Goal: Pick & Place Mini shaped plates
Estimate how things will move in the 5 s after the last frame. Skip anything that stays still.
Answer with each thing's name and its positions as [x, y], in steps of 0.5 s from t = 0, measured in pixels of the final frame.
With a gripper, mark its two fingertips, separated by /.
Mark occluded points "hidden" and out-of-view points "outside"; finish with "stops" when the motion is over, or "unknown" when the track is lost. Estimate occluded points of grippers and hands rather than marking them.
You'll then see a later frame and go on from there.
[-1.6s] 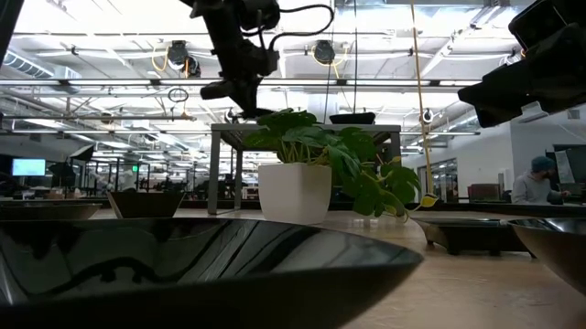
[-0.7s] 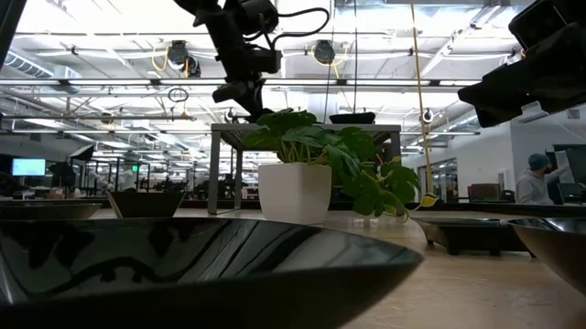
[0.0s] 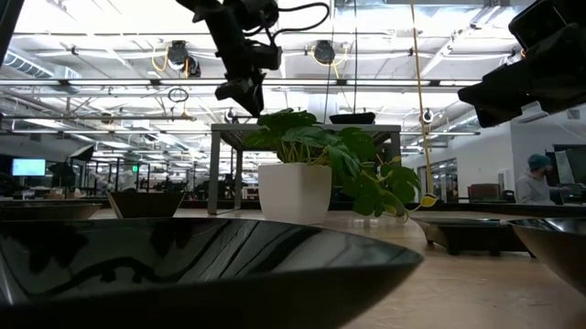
deep black angular dish: [146, 207] [146, 207] [146, 207] [146, 207] [146, 207] [146, 207] [146, 207] [146, 207] [147, 206] [151, 204] [172, 186]
robot's left gripper: [263, 111]/[260, 117] [262, 116]/[258, 121] [265, 121]/[262, 125] [264, 124]/[264, 124] [262, 121]/[262, 122] [262, 94]/[261, 99] [216, 104]/[213, 97] [170, 142]/[169, 142] [160, 190]/[160, 196] [160, 210]/[161, 213] [191, 183]/[191, 183]

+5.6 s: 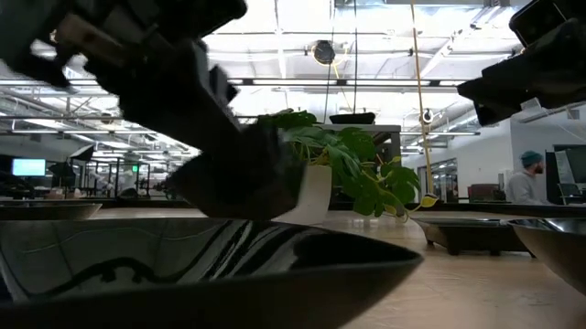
deep black angular dish: [238, 176] [293, 213] [295, 212] [296, 212] [296, 212] [303, 201] [322, 175] [360, 79] [373, 48] [362, 85] [354, 101]
robot's left gripper: [255, 160]/[254, 160] [315, 217]/[311, 222] [341, 142]/[328, 149] outside outside outside outside outside outside outside outside
robot's right gripper: [478, 78]/[459, 92] [476, 62]/[457, 79] [480, 34]/[448, 63] [438, 109]/[395, 108] [376, 165]/[329, 143] [342, 223]/[311, 200] [338, 223]/[337, 222] outside [366, 21]/[366, 21] [349, 80]/[349, 80] [342, 92]/[343, 92]

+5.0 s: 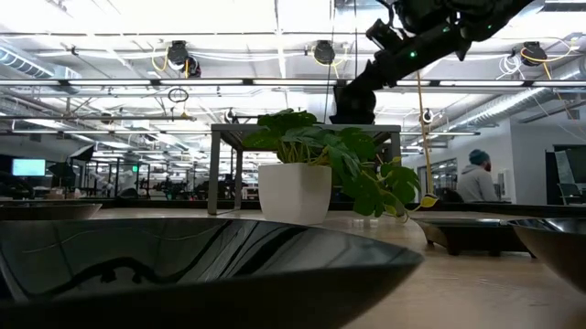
deep black angular dish: [354, 101] [355, 104] [355, 105] [355, 105] [354, 104] [354, 100] [353, 106] [353, 116] stops
black footed rectangular plate: [477, 236] [477, 236] [477, 236] [477, 236] [477, 236] [477, 236] [477, 236] [477, 236] [477, 236] [477, 236] [415, 236]
robot's left gripper: outside outside outside outside outside outside outside outside outside [228, 34]/[225, 6] outside
robot's right gripper: [342, 92]/[343, 92] [354, 54]/[355, 56] [355, 96]/[356, 90] [351, 109]/[351, 104] [350, 105]/[350, 103] [348, 100]/[348, 100] [348, 98]/[350, 97] [355, 59]/[357, 59] [438, 76]/[423, 83] [540, 167]/[499, 166] [499, 245]/[463, 234]

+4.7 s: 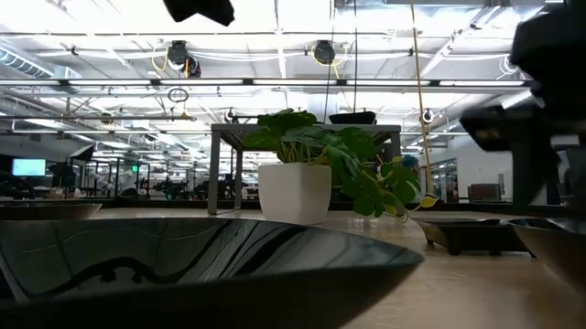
black footed rectangular plate: [477, 236] [387, 235] [354, 234] [359, 235] [364, 236] [366, 236] [366, 236] [353, 228] [417, 125] [349, 11] [296, 58]
robot's left gripper: [235, 20]/outside outside [265, 70]/[239, 58] [325, 187]/[289, 216] [338, 192]/[295, 225] [348, 189]/[307, 221] [359, 200]/[316, 231] [336, 243]/[328, 247] [387, 144]/[385, 146] outside [283, 57]/[283, 57]
robot's right gripper: [567, 221]/[520, 215] [387, 195]/[373, 188] [454, 114]/[430, 121] [504, 118]/[474, 125] [505, 123]/[475, 129] [505, 123]/[475, 129] [485, 128]/[460, 132] [484, 131]/[459, 135] [484, 131]/[459, 135] [493, 57]/[467, 66] [510, 39]/[485, 48]

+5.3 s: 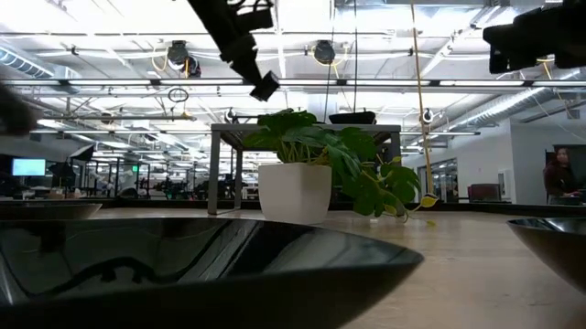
black footed rectangular plate: [265, 87] [262, 106] [260, 112] [259, 114] hidden hidden hidden hidden hidden hidden hidden
robot's left gripper: [264, 90]/[264, 90] [260, 104]/[260, 104] [256, 117]/[256, 117] [254, 117]/[254, 117] [251, 117]/[252, 119] [257, 98]/[259, 102] [217, 87]/[217, 73] [80, 128]/[44, 116] outside outside outside
robot's right gripper: [512, 25]/[488, 35] [485, 45]/[472, 52] [486, 53]/[472, 60] stops

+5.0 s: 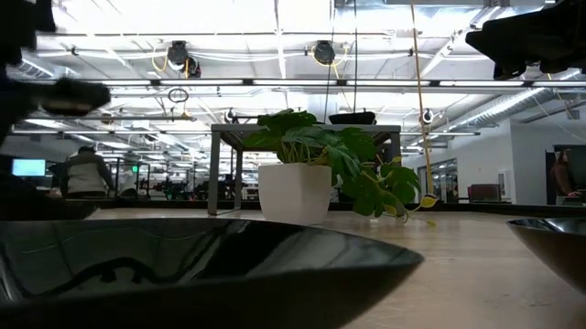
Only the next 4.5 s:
shallow black curved plate: [35, 209] [213, 62] [288, 63] [299, 91] hidden hidden hidden hidden hidden hidden
robot's left gripper: outside [208, 36]/[208, 36] [305, 57]/[305, 57] [310, 90]/[310, 90] [310, 101]/[314, 102] [298, 69]/[304, 66] [67, 99]/[68, 68] outside outside outside

